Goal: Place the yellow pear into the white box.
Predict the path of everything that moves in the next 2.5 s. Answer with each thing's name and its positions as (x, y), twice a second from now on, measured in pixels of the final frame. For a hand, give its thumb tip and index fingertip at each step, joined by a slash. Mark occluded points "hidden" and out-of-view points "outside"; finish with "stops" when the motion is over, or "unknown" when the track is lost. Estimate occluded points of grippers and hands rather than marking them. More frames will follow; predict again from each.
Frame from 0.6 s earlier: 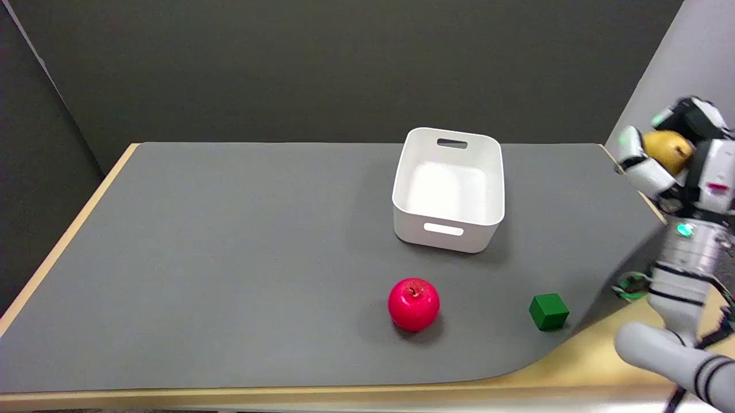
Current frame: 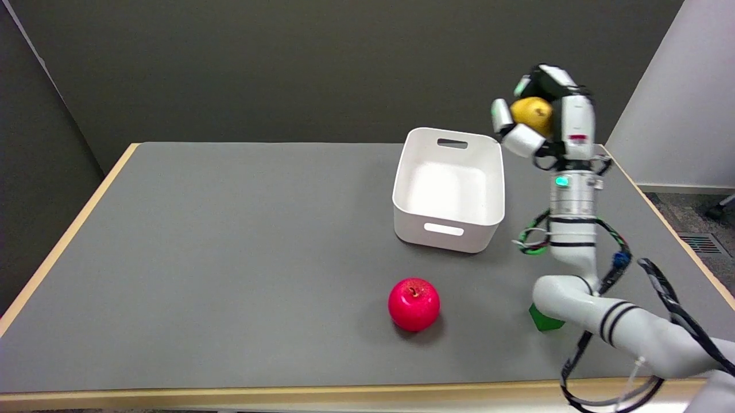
yellow pear: (533, 117) (464, 118) (450, 123) (461, 131) (472, 195) (474, 210)
white five-fingered robot hand: (498, 103)/(517, 93) (431, 112)/(448, 100) (417, 122)/(434, 108) (434, 132)/(444, 117) (436, 138)/(453, 95) (454, 119)/(478, 67)

